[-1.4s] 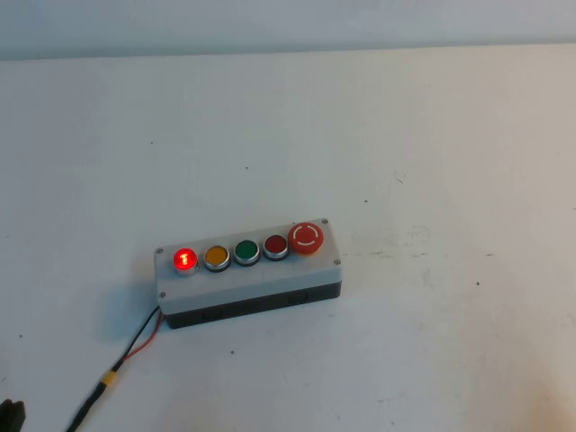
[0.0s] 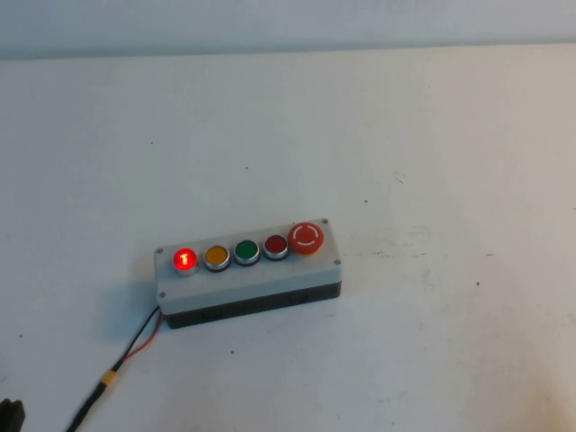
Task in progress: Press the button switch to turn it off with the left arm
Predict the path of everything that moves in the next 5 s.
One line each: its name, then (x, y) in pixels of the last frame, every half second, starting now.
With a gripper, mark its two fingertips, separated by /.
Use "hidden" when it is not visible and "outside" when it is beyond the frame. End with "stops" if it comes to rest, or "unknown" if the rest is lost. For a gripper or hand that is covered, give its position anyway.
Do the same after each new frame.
robot's left gripper: (13, 418)/(13, 418) (24, 391)/(24, 391) (10, 362)/(10, 362) (65, 369)/(65, 369) (128, 244)/(128, 244) (181, 261)/(181, 261) (184, 256)/(184, 256) (189, 253)/(189, 253) (173, 187)/(173, 187) (88, 251)/(88, 251) (68, 295)/(68, 295)

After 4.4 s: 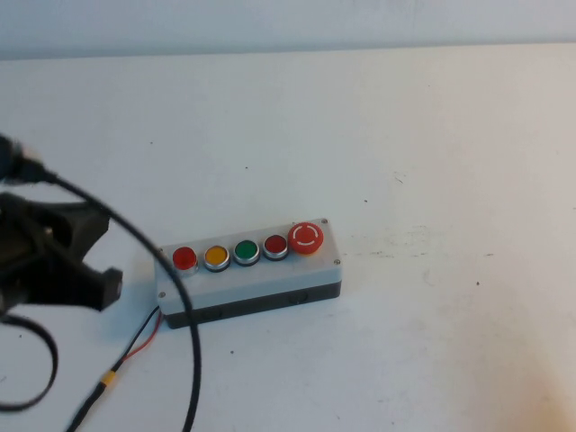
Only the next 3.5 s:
robot's left gripper: (100, 222)/(100, 222) (75, 304)/(75, 304) outside (27, 417)/(27, 417) stops

